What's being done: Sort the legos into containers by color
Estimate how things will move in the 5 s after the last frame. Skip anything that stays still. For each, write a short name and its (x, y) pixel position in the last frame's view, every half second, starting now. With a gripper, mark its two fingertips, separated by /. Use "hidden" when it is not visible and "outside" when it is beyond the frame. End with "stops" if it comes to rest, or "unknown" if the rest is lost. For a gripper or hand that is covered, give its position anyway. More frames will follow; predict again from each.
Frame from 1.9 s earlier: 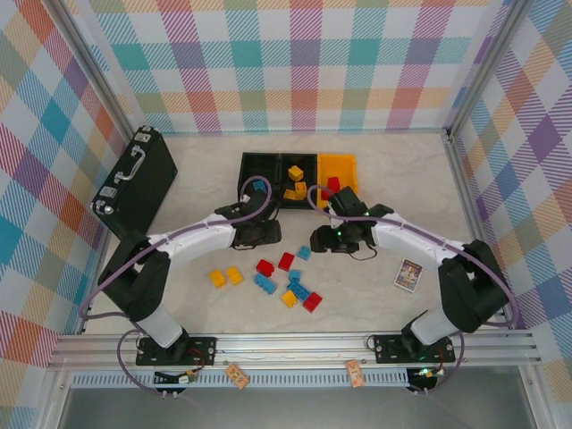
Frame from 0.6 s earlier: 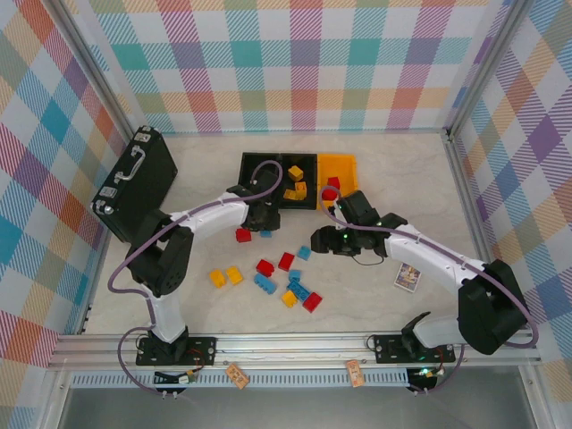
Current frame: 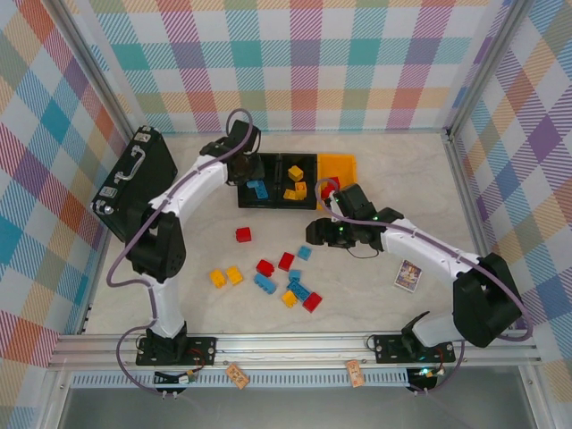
long blue lego brick: (253, 179) (262, 174) (263, 179) (269, 181) (269, 180) (268, 179) (268, 178) (268, 178) hidden hidden hidden
robot's left gripper: (248, 174)/(255, 172) (258, 170)/(265, 169) (258, 175)/(265, 174) (256, 177)/(267, 174) (254, 174)/(266, 171) (235, 215)/(251, 211) (234, 232)/(254, 229) (233, 239)/(250, 236) (241, 234)/(252, 232) (278, 211)/(290, 211) (312, 200)/(324, 200)
robot's right gripper: (308, 238)/(323, 239) (307, 238)/(323, 240) (307, 238)/(323, 240) (307, 238)/(323, 240) (308, 238)/(324, 240) (308, 230)/(324, 230) (301, 236)/(317, 236) (295, 241)/(311, 241) (296, 241)/(311, 241) (322, 220)/(338, 223) (341, 219)/(357, 225)

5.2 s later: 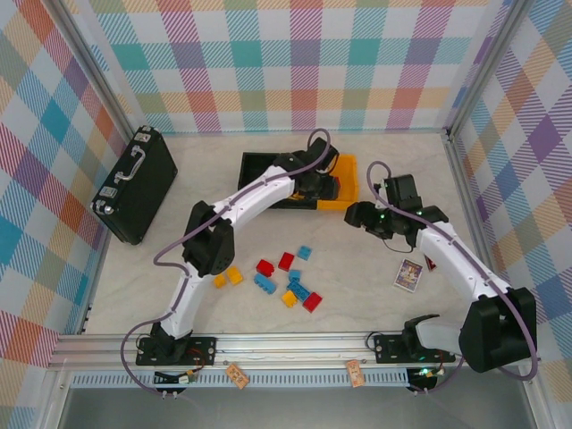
small blue lego brick: (304, 253) (304, 253) (304, 253) (304, 253) (304, 253) (304, 253) (304, 253) (302, 245) (282, 207) (258, 188) (254, 188)
robot's left gripper: (320, 193)/(332, 194) (332, 192)/(343, 193) (333, 192)/(348, 192) (318, 198)/(334, 198) (271, 239)/(287, 238) (247, 254)/(263, 251) (244, 259)/(260, 256) (243, 259)/(259, 255) (227, 257)/(243, 251) (222, 260)/(238, 253) (219, 263)/(235, 256)
robot's right gripper: (348, 217)/(364, 225) (365, 219)/(380, 228) (365, 222)/(380, 232) (358, 223)/(373, 232) (326, 239)/(344, 245) (301, 246)/(319, 251) (297, 250)/(311, 254) (301, 249)/(310, 251) (276, 200)/(285, 201) (254, 184)/(261, 184) (248, 185)/(256, 186)

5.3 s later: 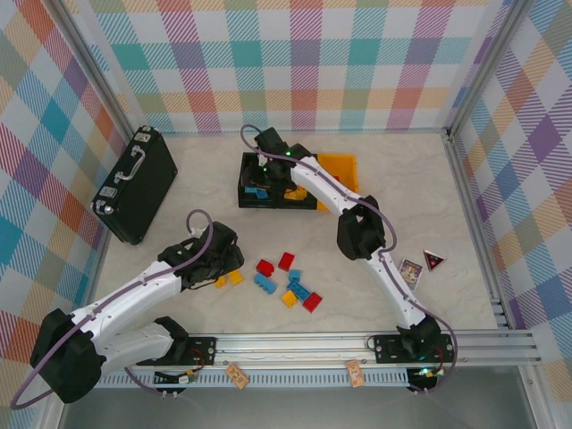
yellow lego brick: (217, 278) (217, 278) hidden hidden hidden hidden hidden hidden hidden (295, 178) (295, 183)
robot's left gripper: (219, 264)/(235, 257) (219, 264)/(235, 257) (212, 270)/(230, 261) (203, 281)/(223, 270) (207, 283)/(219, 277) (212, 267)/(220, 262) (247, 221)/(255, 218) (285, 183)/(294, 181) (287, 170)/(295, 168) (285, 169)/(299, 166) (284, 177)/(298, 175)
robot's right gripper: (246, 185)/(257, 187) (248, 186)/(261, 187) (270, 199)/(285, 199) (289, 234)/(303, 234) (287, 233)/(301, 233) (289, 237)/(302, 237) (319, 225)/(333, 228) (331, 227)/(344, 231) (331, 228)/(344, 233) (325, 218)/(338, 223) (324, 218)/(338, 222)

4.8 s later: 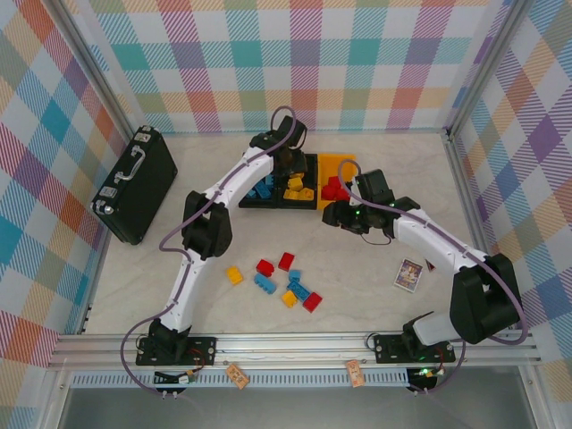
red lego brick: (286, 261) (286, 261) (286, 261) (286, 261) (286, 258) (292, 248) (317, 214) (327, 194) stops
robot's left gripper: (287, 170)/(300, 167) (278, 181)/(293, 179) (275, 235)/(289, 234) (281, 254)/(297, 256) (280, 259)/(292, 261) (289, 245)/(297, 247) (316, 208)/(324, 209) (326, 185)/(335, 185) (329, 178)/(337, 179) (326, 177)/(341, 179) (311, 183)/(327, 185)
robot's right gripper: (325, 218)/(338, 222) (326, 221)/(339, 225) (330, 234)/(344, 238) (331, 245)/(345, 249) (331, 248)/(345, 252) (334, 244)/(348, 249) (351, 231)/(364, 237) (353, 232)/(366, 238) (354, 235)/(367, 242) stops

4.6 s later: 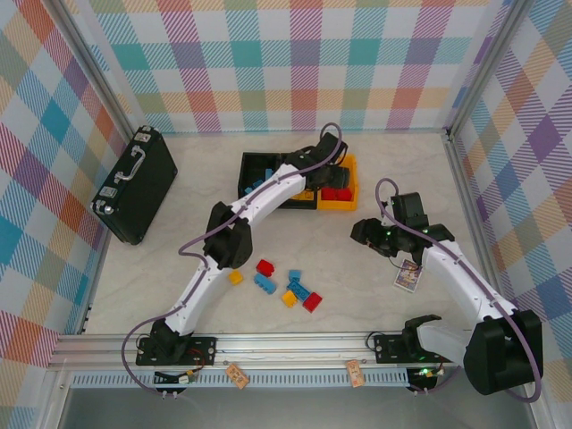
small blue lego brick: (294, 276) (294, 276) (294, 276) (294, 276) (294, 275) hidden hidden hidden hidden hidden (260, 182)
robot's left gripper: (327, 177)/(342, 179) (301, 193)/(318, 195) (271, 240)/(288, 240) (285, 268)/(304, 269) (291, 273)/(300, 274) (280, 253)/(289, 253) (257, 217)/(266, 216) (250, 178)/(259, 177) (257, 171)/(265, 170) (252, 173)/(266, 172) (249, 168)/(267, 166)
robot's right gripper: (353, 235)/(367, 242) (343, 238)/(357, 243) (325, 246)/(340, 250) (333, 263)/(348, 267) (334, 264)/(350, 268) (330, 256)/(345, 260) (312, 221)/(327, 224) (308, 215)/(322, 219) (305, 209)/(319, 213) (306, 209)/(320, 213) (309, 212)/(323, 216)

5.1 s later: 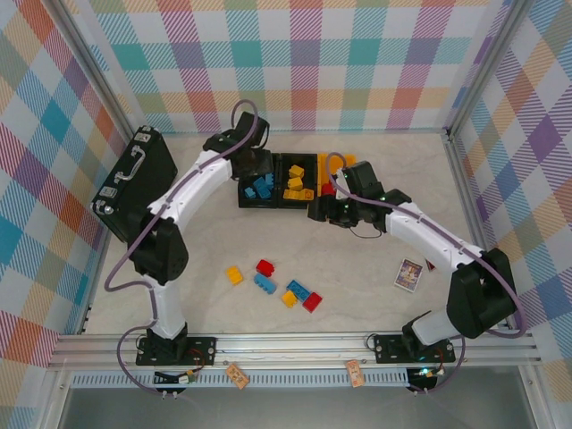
red lego brick: (265, 267) (265, 267) (265, 267) (265, 267) (265, 266) (273, 251) hidden hidden hidden (342, 186) (342, 186)
robot's left gripper: (248, 168)/(265, 166) (237, 207)/(255, 205) (244, 246)/(264, 247) (252, 265)/(273, 270) (257, 265)/(271, 269) (271, 247)/(280, 249) (307, 203)/(316, 204) (326, 182)/(335, 184) (334, 176)/(343, 177) (333, 170)/(349, 171) (320, 175)/(337, 177)
robot's right gripper: (309, 213)/(324, 217) (310, 218)/(324, 221) (317, 238)/(331, 239) (322, 248)/(336, 249) (322, 248)/(337, 249) (326, 245)/(341, 247) (352, 224)/(366, 230) stops

